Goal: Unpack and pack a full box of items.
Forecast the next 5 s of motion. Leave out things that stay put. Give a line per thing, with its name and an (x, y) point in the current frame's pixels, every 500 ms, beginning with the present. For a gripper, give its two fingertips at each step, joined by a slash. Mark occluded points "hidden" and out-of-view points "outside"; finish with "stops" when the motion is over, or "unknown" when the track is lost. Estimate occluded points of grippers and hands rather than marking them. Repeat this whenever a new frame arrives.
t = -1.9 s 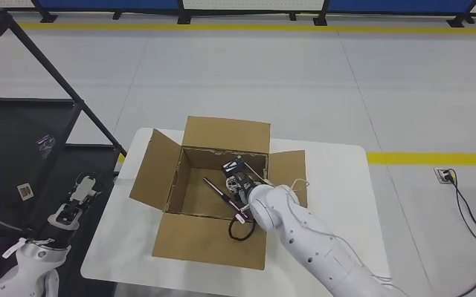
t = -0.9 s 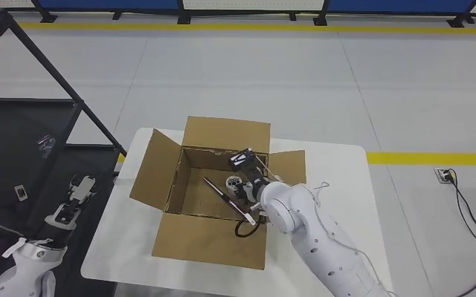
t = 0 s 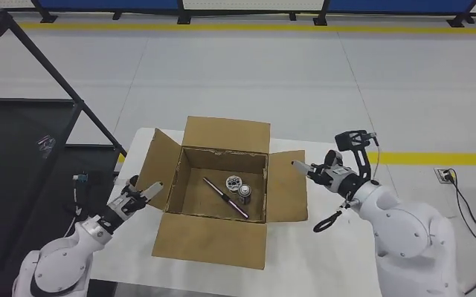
robot's left gripper: (141, 180)/(161, 184) (169, 187)/(190, 195) (181, 191)/(204, 197) (180, 190)/(205, 194) (177, 189)/(199, 192) (149, 184)/(169, 188) (137, 223)/(150, 230) (160, 242)/(163, 255) (160, 229)/(142, 244) (165, 197)/(148, 205) (175, 188)/(170, 189)
robot's right gripper: (291, 164)/(328, 157) (302, 173)/(326, 179) (280, 173)/(290, 178) (246, 173)/(261, 173) (224, 182)/(250, 178) (219, 185)/(245, 182) (218, 182)/(243, 178) (220, 177)/(246, 174) (227, 166)/(251, 165) (240, 157)/(262, 162) (257, 123)/(275, 142)

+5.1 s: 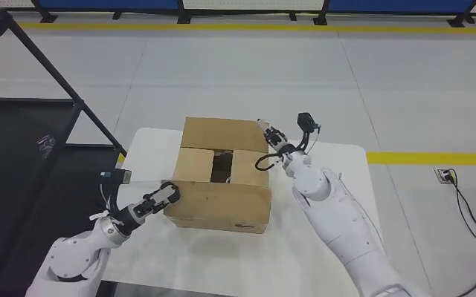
robot's left gripper: (176, 188)/(172, 188) (179, 188)/(176, 188) (183, 189)/(184, 189) (187, 189)/(196, 190) (192, 189)/(205, 190) (194, 185)/(206, 189) (149, 170)/(154, 173) (116, 169)/(122, 166) (127, 189)/(129, 176) (146, 199)/(151, 182) (160, 185)/(149, 163)
robot's right gripper: (258, 120)/(277, 139) (256, 118)/(270, 138) (266, 112)/(268, 132) (271, 129)/(269, 140) (252, 150)/(264, 162) (240, 167)/(255, 179) (243, 167)/(253, 182) (247, 162)/(253, 180) (244, 164)/(252, 181) stops

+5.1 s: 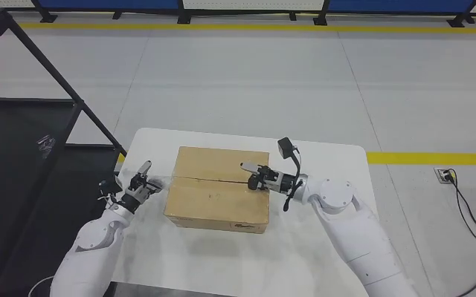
clear tape strip: (144, 180) (136, 174) (131, 172) (133, 170) (141, 163) (148, 161) (151, 160) (154, 159) (159, 158) (162, 159) (166, 159)
robot's left gripper: (159, 183)/(148, 161) (146, 175)/(134, 160) (142, 171)/(130, 160) (139, 164)/(125, 156) (139, 157)/(124, 152) (146, 152)/(130, 150) (158, 151)/(145, 151) (154, 147)/(131, 150) (156, 147)/(120, 154) (159, 146)/(115, 154) (165, 148)/(123, 154)
robot's right gripper: (242, 163)/(251, 181) (241, 163)/(250, 181) (241, 164)/(249, 182) (242, 163)/(250, 181) (242, 163)/(250, 181) (242, 164)/(249, 182) (242, 165)/(249, 183) (241, 164)/(248, 182) (243, 160)/(248, 180) (228, 174)/(236, 179) (216, 196)/(220, 184)

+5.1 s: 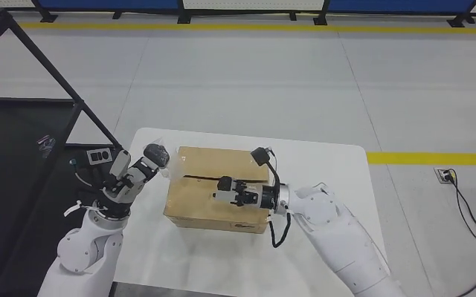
clear tape strip: (167, 160) (170, 160) (173, 160) (175, 160) (176, 160) (177, 160) (178, 159) (178, 157) (180, 156) (182, 154) (189, 153)
robot's left gripper: (164, 148)/(123, 155) (168, 148)/(126, 154) (170, 149)/(129, 155) (172, 151)/(132, 156) (174, 151)/(132, 156) (174, 150)/(131, 155) (173, 148)/(131, 153) (174, 148)/(132, 152) (174, 149)/(132, 153) (174, 150)/(134, 153) (166, 159)/(144, 164)
robot's right gripper: (216, 195)/(220, 184) (183, 207)/(211, 175) (167, 203)/(214, 172) (165, 194)/(208, 171) (161, 187)/(204, 166) (171, 183)/(211, 166) (181, 180)/(219, 166) (193, 178)/(220, 169) (198, 176)/(216, 170) (205, 172)/(205, 171) (213, 164)/(214, 163)

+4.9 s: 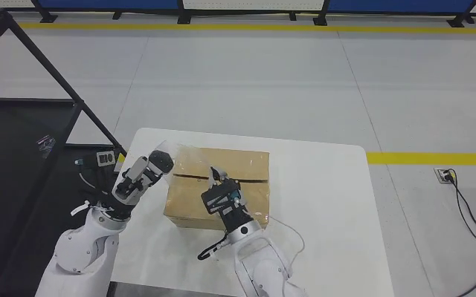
clear tape strip: (186, 154) (203, 149) (206, 142) (198, 132) hidden hidden (156, 126) (154, 114) (154, 114) (156, 113) (161, 109)
robot's left gripper: (168, 155)/(142, 160) (151, 171)/(131, 177) (130, 179)/(109, 183) (129, 187)/(129, 193) (137, 181)/(134, 197) (153, 182)/(137, 194) (142, 181)/(119, 184) (152, 174)/(139, 188) (158, 169)/(158, 184) (169, 162)/(170, 170) (174, 164)/(174, 165)
robot's right gripper: (210, 167)/(211, 167) (222, 151)/(223, 151) (220, 141)/(221, 140) (204, 131)/(205, 130) (194, 105)/(195, 105) (166, 81)/(167, 80) (159, 78)/(160, 77) (152, 69)/(153, 69) (150, 66)/(150, 66) (152, 69)/(153, 68) (166, 71)/(167, 71)

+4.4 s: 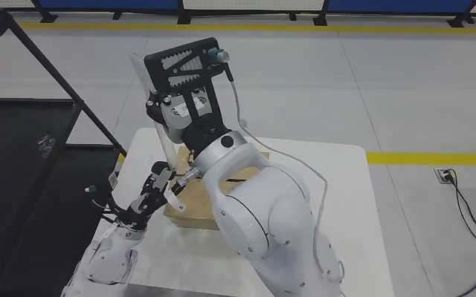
clear tape strip: (155, 114) (160, 110) (166, 107) (172, 109) (177, 125) (182, 143) (187, 153) (191, 163) (189, 159) (202, 156) (200, 158)
robot's left gripper: (167, 162)/(168, 171) (175, 163)/(176, 166) (162, 166)/(162, 166) (145, 163)/(145, 163) (141, 165)/(142, 167) (141, 167)/(141, 167) (140, 163)/(139, 163) (144, 175)/(133, 167) (139, 179)/(127, 167) (135, 180)/(122, 167) (142, 182)/(133, 172)
robot's right gripper: (151, 68)/(152, 68) (161, 69)/(162, 69) (194, 80)/(195, 80) (205, 110)/(206, 110) (219, 143)/(219, 143) (227, 163)/(227, 163) (235, 164)/(236, 164) (236, 168)/(236, 168) (236, 160)/(236, 160) (233, 155)/(234, 155) (224, 156)/(224, 156)

